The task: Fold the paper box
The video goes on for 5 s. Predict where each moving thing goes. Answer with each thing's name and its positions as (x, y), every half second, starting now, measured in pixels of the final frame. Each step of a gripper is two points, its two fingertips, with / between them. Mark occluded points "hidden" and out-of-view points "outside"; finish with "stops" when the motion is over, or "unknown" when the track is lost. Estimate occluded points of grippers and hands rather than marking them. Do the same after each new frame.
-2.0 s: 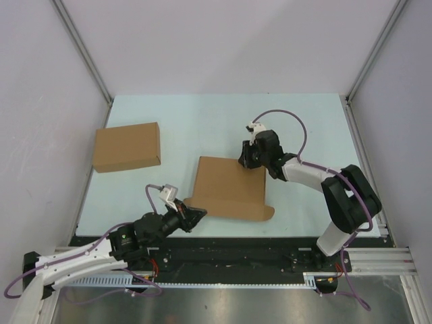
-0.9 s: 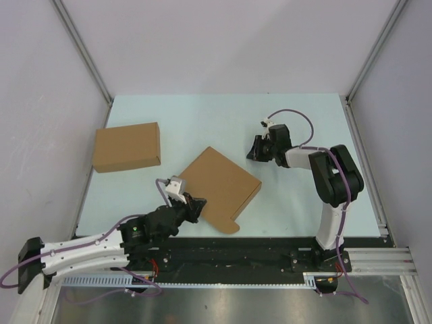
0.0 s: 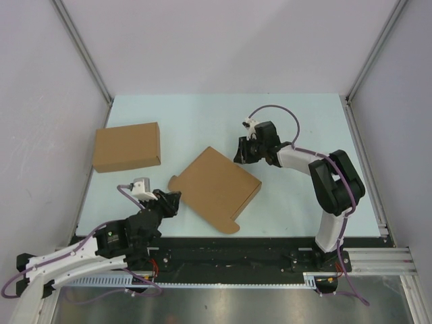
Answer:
brown cardboard box with tabbed lid: (219, 188) (219, 188) (219, 188) (220, 182) (231, 164) (231, 164) (231, 164) (231, 164) (229, 163) (230, 162) (234, 163)
robot's left gripper: (176, 192)/(179, 191) (174, 194)/(178, 194) (176, 197)/(179, 196) (176, 197)/(180, 197) (182, 199)/(186, 199) (180, 181)/(186, 178) (160, 158)/(173, 147) (169, 154)/(178, 147) (189, 151)/(193, 146) (198, 151)/(201, 146) (197, 159)/(201, 155)
robot's right gripper: (234, 160)/(239, 159) (236, 153)/(239, 152) (230, 161)/(230, 161) (231, 157)/(231, 157) (234, 166)/(234, 166) (244, 165)/(244, 165) (279, 136)/(286, 138) (289, 170)/(289, 170) (259, 195)/(260, 196) (258, 189)/(259, 189) (265, 186)/(265, 186)

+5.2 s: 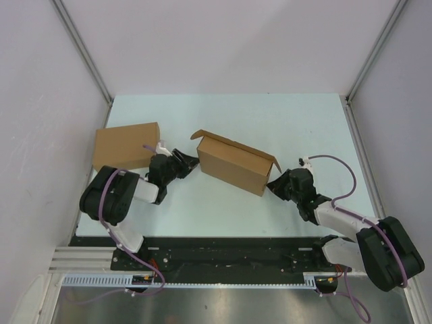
robot's left gripper: (197, 163)/(201, 159) (193, 176)/(197, 172) (178, 181)/(185, 174) (152, 176)/(162, 164) (149, 172)/(159, 161) (149, 171)/(160, 159) (147, 165)/(158, 154) (155, 147)/(171, 140) (185, 136)/(198, 142) (191, 138)/(197, 141) (190, 141)/(200, 147)
robot's right gripper: (268, 184)/(268, 185) (274, 183)/(274, 183) (287, 167)/(294, 171) (292, 150)/(306, 151) (274, 168)/(287, 163) (276, 166)/(287, 162) (280, 162)/(283, 161) stops

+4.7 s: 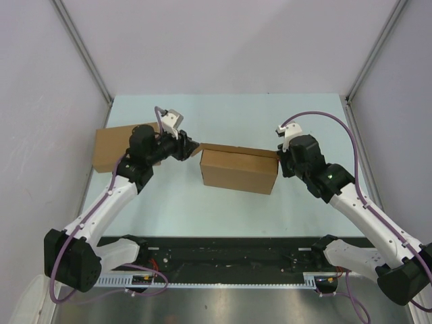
brown cardboard box with tabbed lid: (240, 167) (240, 167) (240, 167) (240, 165) (240, 164) (241, 162) stops
robot's left gripper: (192, 139)/(199, 143) (189, 140)/(200, 147) (197, 148)/(200, 150) (201, 150)/(201, 150) (200, 150)/(200, 150) (202, 148)/(202, 148) (201, 147)/(201, 147) (200, 146)/(200, 146) (200, 142)/(200, 142) (202, 144)/(202, 144) (204, 146)/(204, 146)
robot's right gripper: (282, 162)/(282, 162) (282, 162)/(282, 161) (282, 162)/(282, 161) (281, 159)/(281, 159) (280, 155)/(280, 155) (279, 149)/(279, 149) stops

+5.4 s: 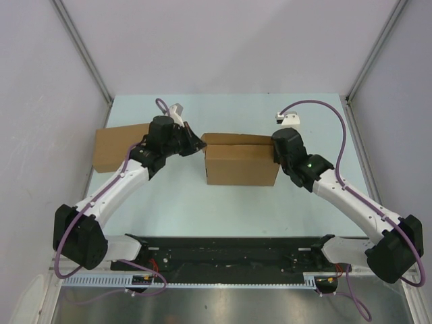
robot's right gripper: (280, 148)/(280, 148) (280, 148)/(280, 148) (280, 149)/(280, 149) (280, 149)/(280, 149) (279, 149)/(279, 149) (277, 153)/(281, 153) (272, 157)/(289, 155) (282, 150)/(290, 149) (279, 145)/(285, 145) (281, 144)/(281, 144) (281, 145)/(281, 145)

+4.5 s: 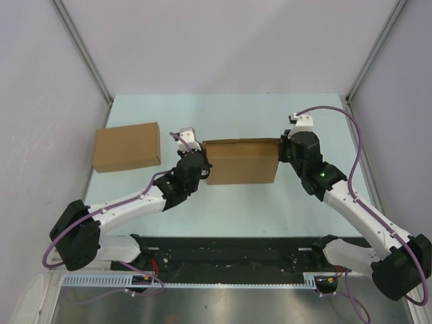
robot's left gripper: (204, 150)/(204, 150) (205, 150)/(205, 150) (205, 150)/(205, 150) (196, 154)/(204, 153) (188, 160)/(203, 158) (193, 158)/(210, 158) (183, 150)/(197, 149) (189, 149)/(201, 150) (192, 150)/(200, 151) (195, 148)/(201, 149) (198, 144)/(200, 145)

